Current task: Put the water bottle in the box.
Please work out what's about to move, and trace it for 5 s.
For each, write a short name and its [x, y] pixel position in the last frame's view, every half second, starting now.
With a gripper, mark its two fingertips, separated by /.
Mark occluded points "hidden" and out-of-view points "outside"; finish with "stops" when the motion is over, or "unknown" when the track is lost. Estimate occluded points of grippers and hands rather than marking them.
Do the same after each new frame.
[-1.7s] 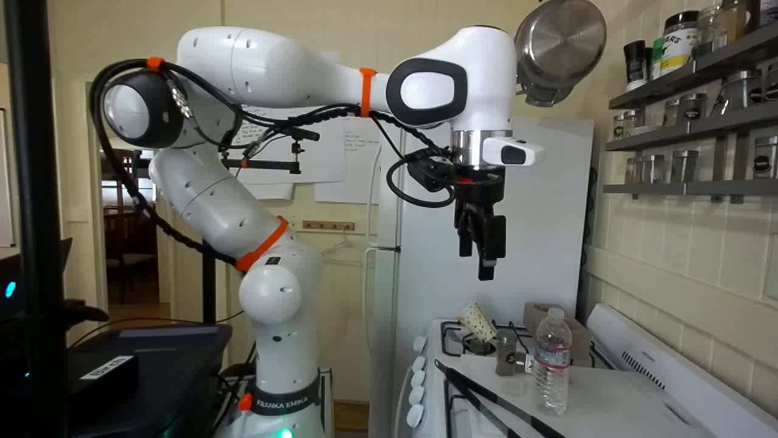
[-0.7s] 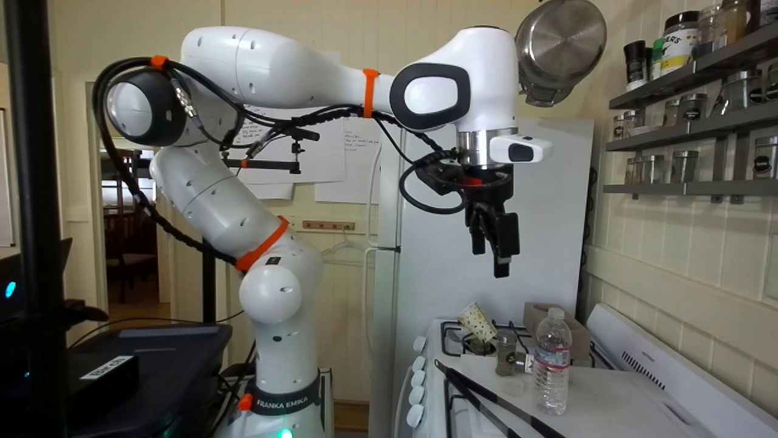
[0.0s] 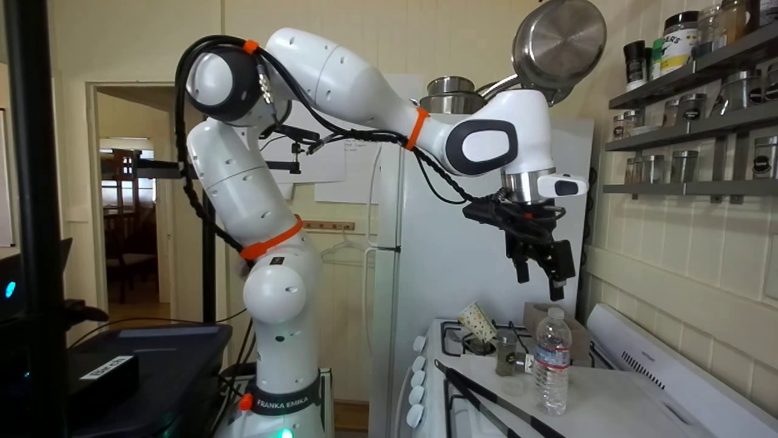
gripper: [556, 300]/[524, 284] [561, 308]/[528, 293] [566, 315]/[533, 300] [567, 315]/[533, 300] [568, 320]/[536, 304] [574, 322]/[547, 308] [576, 322]/[550, 309] [574, 322]/[551, 310] [570, 322]/[548, 311] [562, 322]/[550, 316] [566, 313]/[554, 308]

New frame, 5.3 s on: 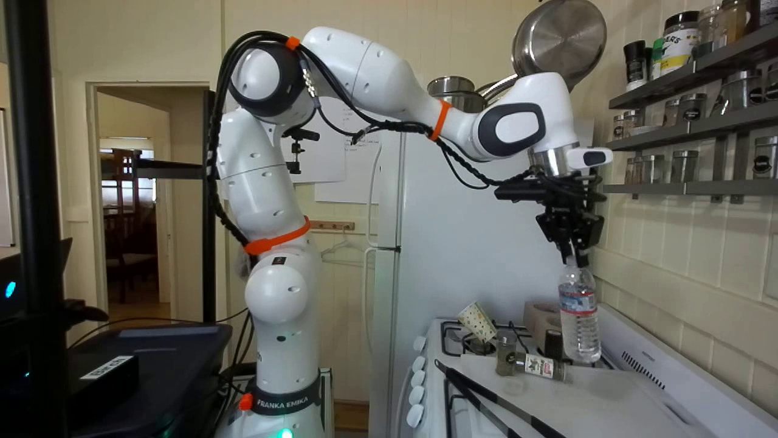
clear plastic water bottle: [579, 311] [575, 262] [573, 248] [569, 237] [558, 249] [546, 261] [541, 273] [552, 278] [552, 278] [549, 281] [548, 287]
gripper: [583, 268]/[570, 265] [579, 222]/[566, 221] [584, 216]/[571, 216] [572, 204]/[560, 205] [567, 209]/[555, 210] [544, 227]/[533, 227] [547, 246]/[536, 246] [558, 250]/[547, 250] [559, 250]/[549, 249] [555, 253]/[545, 252] [556, 261]/[545, 260]

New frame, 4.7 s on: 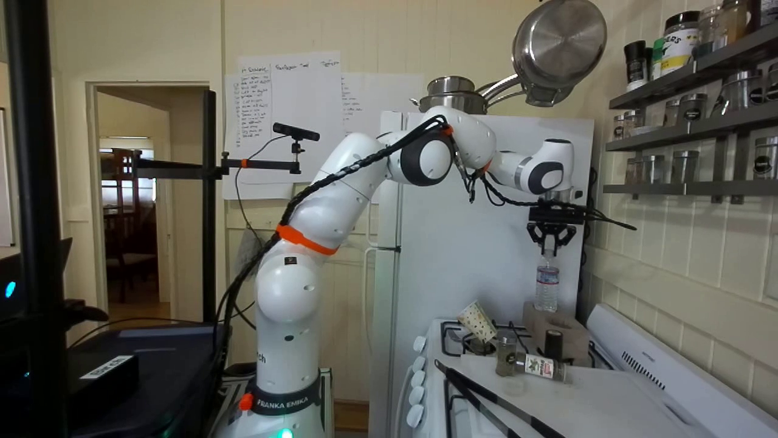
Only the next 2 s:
clear plastic water bottle: [547, 282] [549, 290] [552, 298] stops
gripper: [555, 256]/[544, 255] [556, 265]/[545, 264] [557, 262]/[544, 261] [565, 245]/[541, 244] [575, 243]/[543, 243]

